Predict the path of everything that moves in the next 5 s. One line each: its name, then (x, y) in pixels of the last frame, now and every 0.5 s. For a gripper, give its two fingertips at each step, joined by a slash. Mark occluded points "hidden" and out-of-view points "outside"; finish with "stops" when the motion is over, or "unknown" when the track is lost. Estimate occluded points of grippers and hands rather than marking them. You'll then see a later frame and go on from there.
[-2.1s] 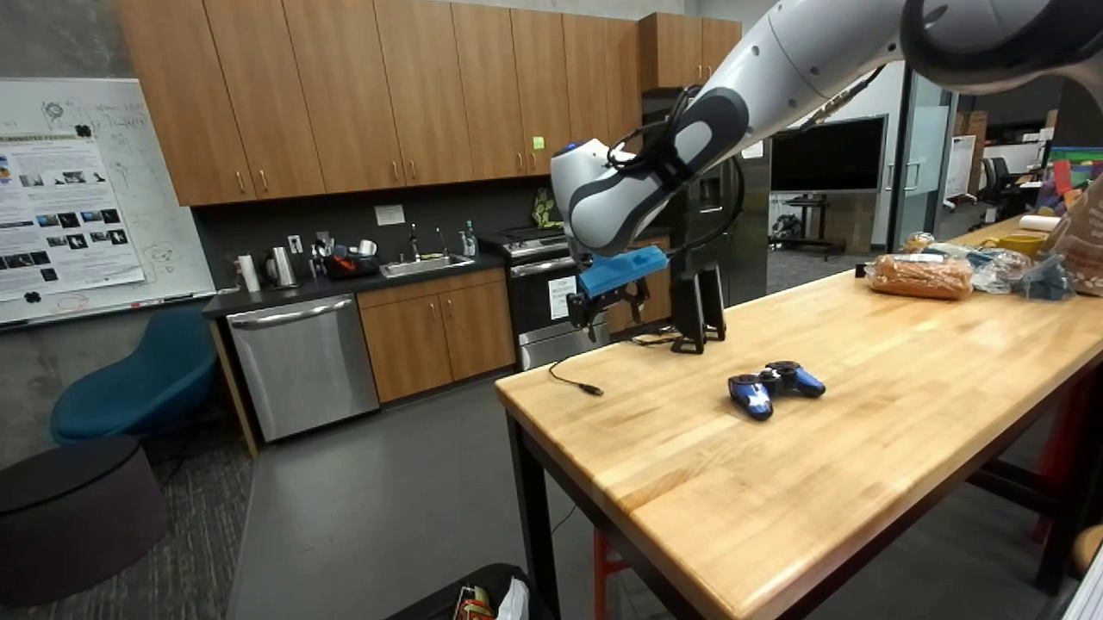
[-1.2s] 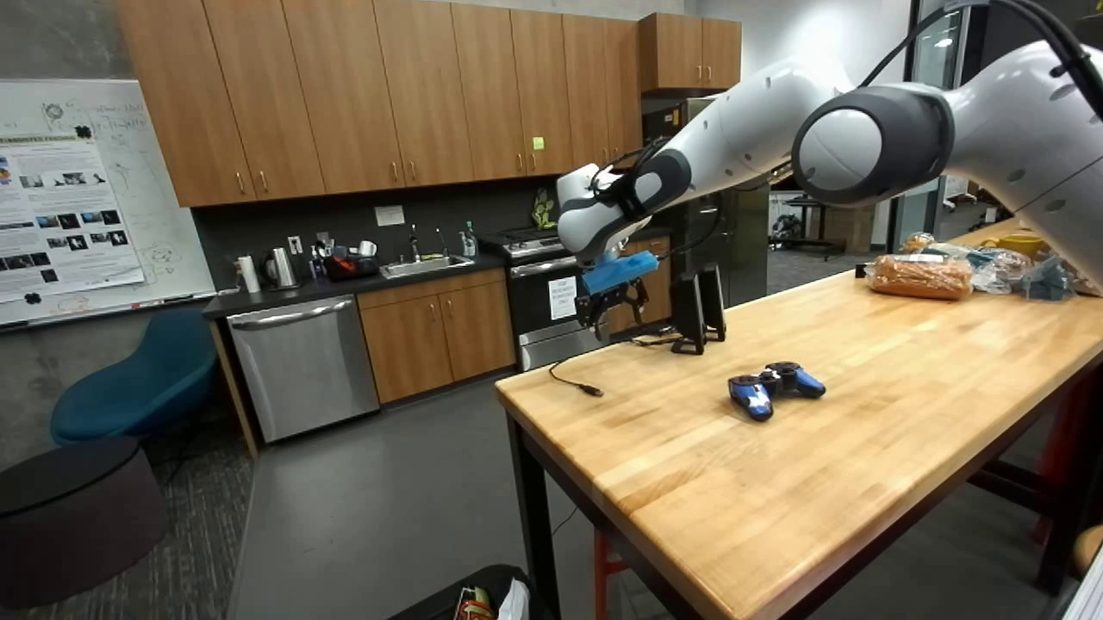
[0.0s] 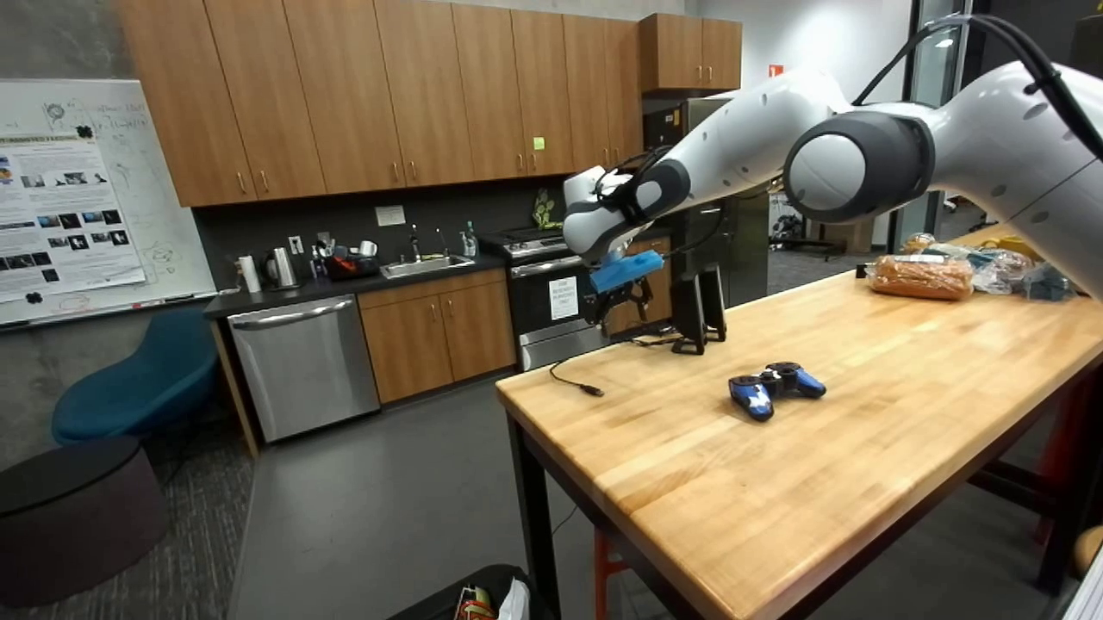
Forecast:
gripper: (644, 319)/(608, 335) (672, 304)/(642, 322) (662, 315)/(637, 334) (653, 319)/(630, 337) (650, 334)/(627, 351) (654, 333)/(630, 347) (653, 341)/(630, 352) (647, 344)/(631, 351) (646, 345)/(642, 347) (658, 342)/(656, 342) (658, 343)/(657, 343)

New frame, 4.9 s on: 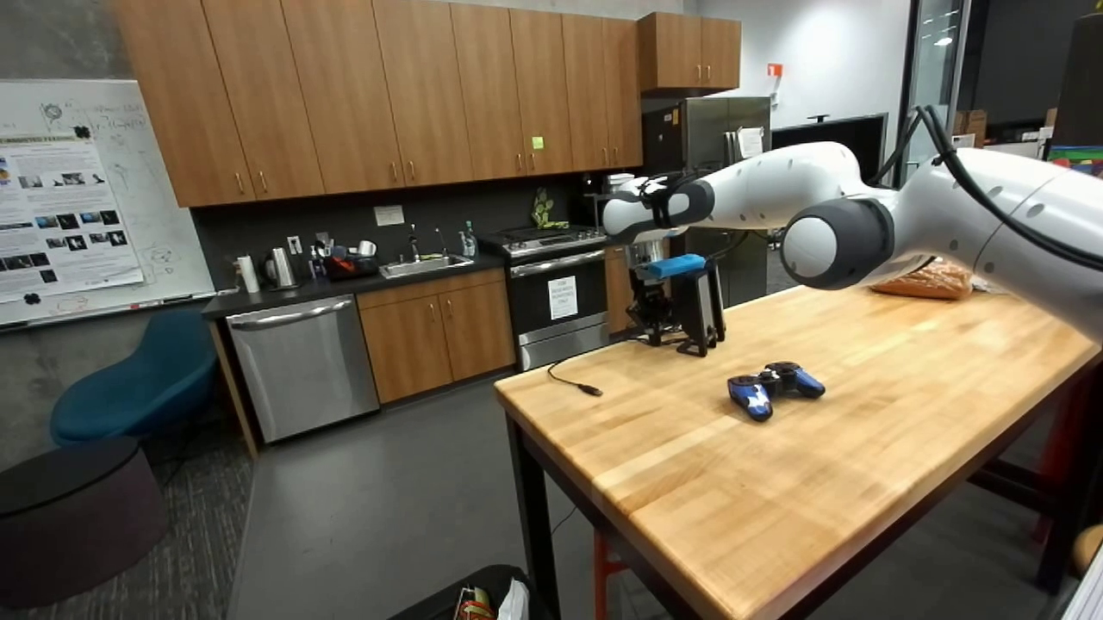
black desktop speaker: (691, 315) (691, 315) (688, 315) (690, 315) (700, 315) (717, 318) (750, 321) (793, 326) (842, 338) stops
black speaker cable: (643, 343) (643, 343) (641, 341) (644, 341) (647, 341) (653, 342) (665, 344) (678, 346) stops
gripper: (658, 343)/(657, 343) (658, 343)/(657, 343) (654, 338)/(653, 338) (660, 336)/(658, 337) (667, 337)/(666, 338) (681, 341)/(680, 341) (708, 347)/(706, 347) (745, 357)/(744, 358) (788, 369)/(787, 370) (769, 364)/(756, 372) (746, 338)/(716, 356)

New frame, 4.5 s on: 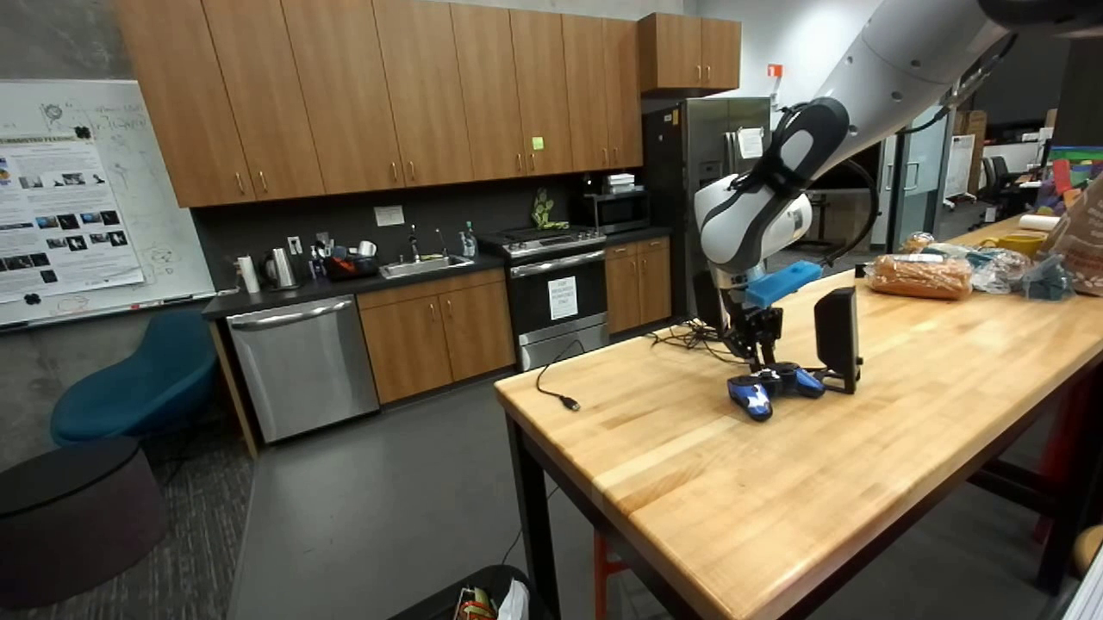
gripper: (771, 365)/(759, 372) (747, 341)/(718, 358) (717, 321)/(682, 339) (685, 308)/(652, 324) (670, 295)/(638, 312) (676, 287)/(647, 304) (684, 281)/(656, 299) (699, 285)/(673, 302) (708, 293)/(682, 311) (720, 294)/(693, 312) (726, 296)/(699, 314)

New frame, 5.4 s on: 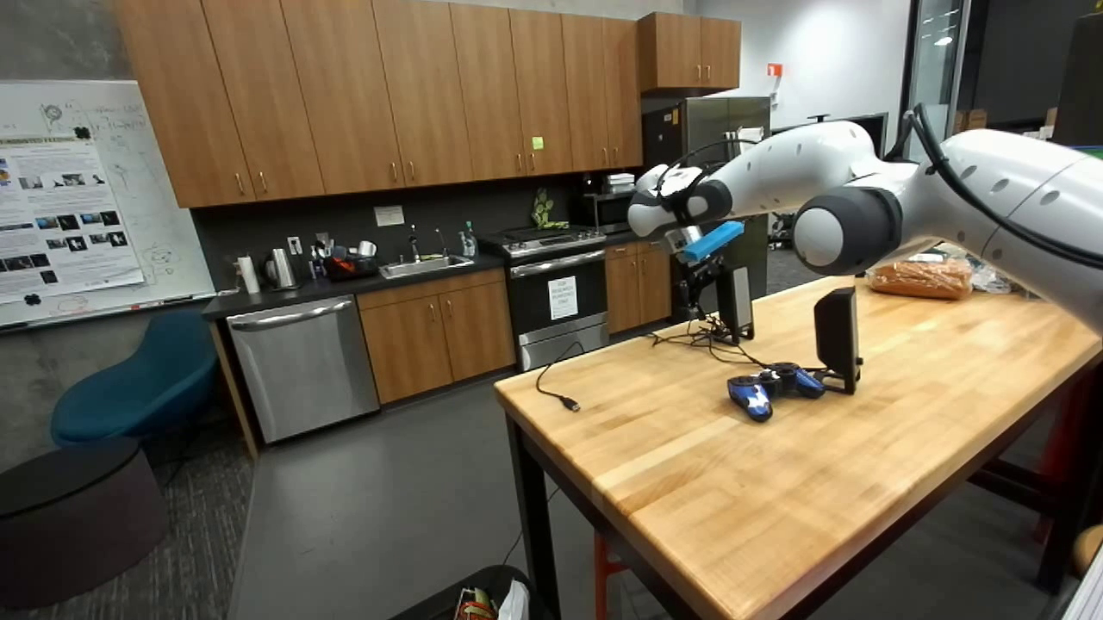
black desktop speaker: (734, 305) (741, 305) (755, 306) (770, 307) (781, 309) stops
gripper: (733, 299)/(707, 318) (747, 299)/(721, 319) (758, 306)/(733, 327) (776, 303)/(753, 324) (795, 293)/(773, 316) (768, 294)/(743, 314) (723, 295)/(696, 313) (684, 308)/(655, 325) (664, 317)/(633, 333) (659, 314)/(630, 329) (663, 324)/(633, 338)

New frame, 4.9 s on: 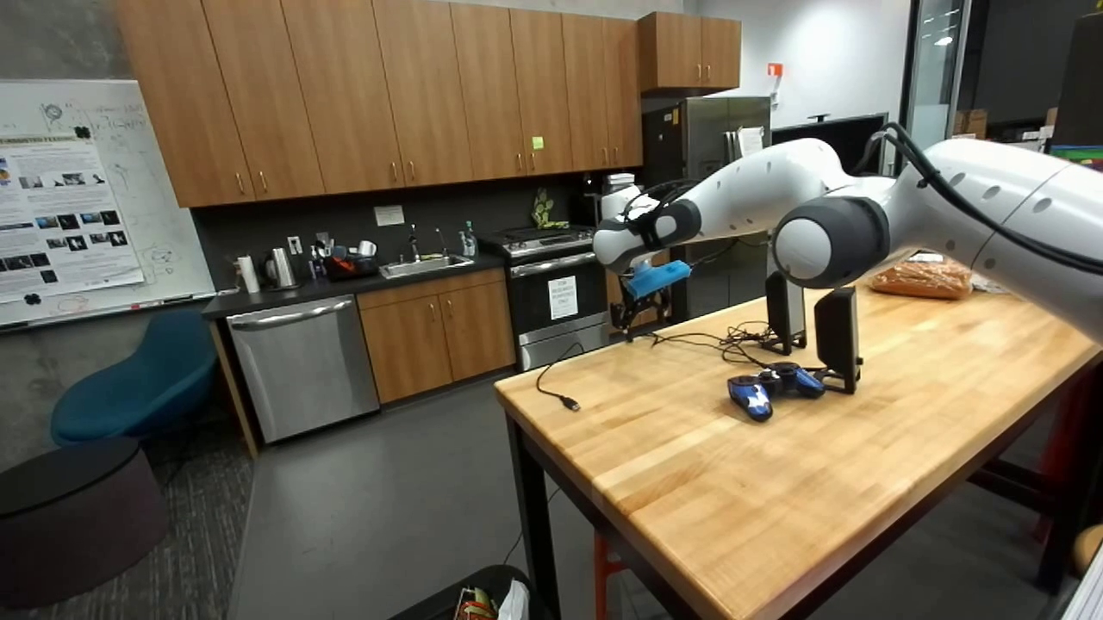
black desktop speaker: (838, 338) (838, 338) (838, 338) (837, 338) (835, 339) (821, 338) (816, 336) (812, 334) stops
black speaker cable: (705, 346) (705, 346) (705, 346) (704, 346) (701, 346) (692, 340) (682, 330) (681, 327) (683, 329) (693, 344) (693, 344)
gripper: (663, 324)/(633, 339) (659, 323)/(628, 335) (659, 326)/(628, 338) (651, 330)/(634, 336) (644, 332)/(642, 333) (634, 313)/(631, 314) (633, 292)/(631, 293) (647, 273)/(645, 274) (653, 263)/(651, 264) (676, 262)/(674, 262) (680, 273)/(668, 278)

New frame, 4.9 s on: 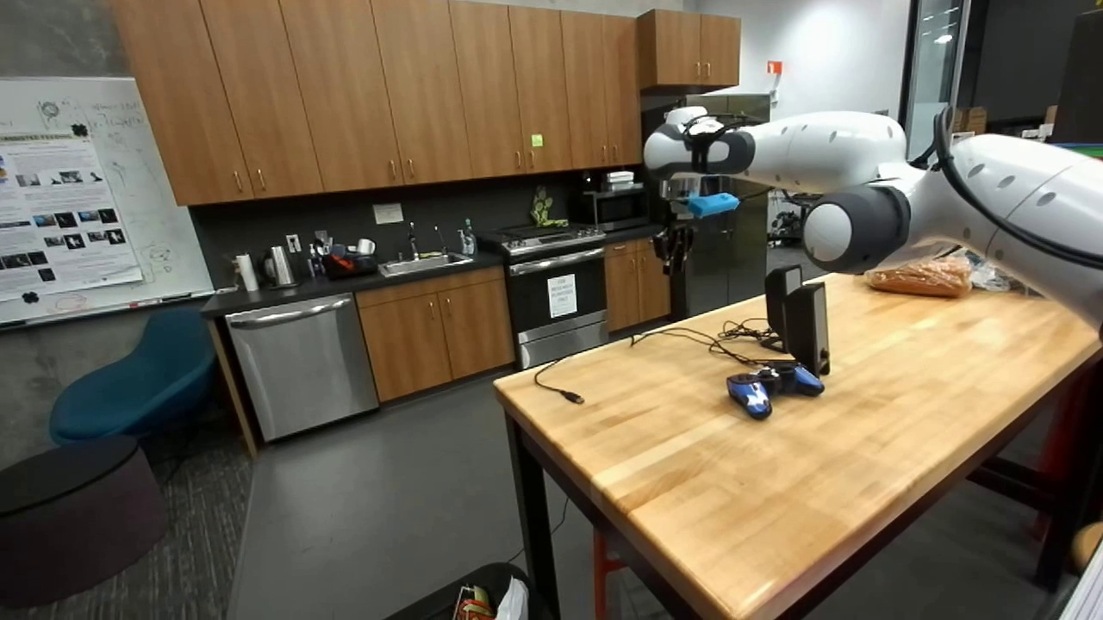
gripper: (680, 272)/(670, 276) (647, 302)/(622, 310) (632, 324)/(601, 333) (648, 323)/(617, 332) (659, 332)/(635, 340) (655, 343)/(650, 344) (652, 334)/(650, 335) (656, 314)/(655, 314) (663, 314)/(662, 314) stops

